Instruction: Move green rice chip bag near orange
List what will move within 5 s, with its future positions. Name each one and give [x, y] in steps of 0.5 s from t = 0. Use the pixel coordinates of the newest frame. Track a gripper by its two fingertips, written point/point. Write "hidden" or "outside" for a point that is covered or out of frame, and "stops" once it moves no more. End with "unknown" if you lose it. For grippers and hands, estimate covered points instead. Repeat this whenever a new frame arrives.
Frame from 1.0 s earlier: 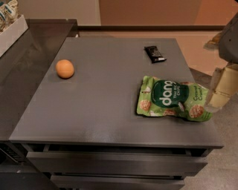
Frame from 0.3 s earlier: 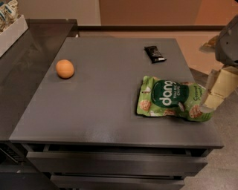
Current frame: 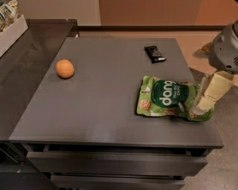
green rice chip bag: [174, 99] [174, 99] [174, 99] [174, 99] [174, 99] [174, 101] [170, 96] [164, 88] [154, 82] [141, 77] [128, 73]
robot gripper: [196, 112]/[194, 55] [191, 116]/[189, 63] [189, 120]/[188, 69] [188, 123]/[188, 75] [186, 124]/[186, 81] [183, 114]/[184, 89] [178, 105]/[179, 86] [172, 96]/[173, 77] [163, 88]/[164, 70] [150, 82]/[151, 65] [136, 77]/[138, 60]

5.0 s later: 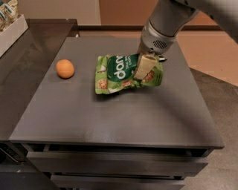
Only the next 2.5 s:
green rice chip bag: [128, 73] [118, 71] [112, 70] [108, 69] [105, 68] [103, 66]
robot gripper: [136, 77]/[138, 60] [127, 75]/[128, 59] [120, 74]/[122, 58] [116, 73]/[117, 57] [112, 71]/[114, 55] [110, 69]/[112, 54]

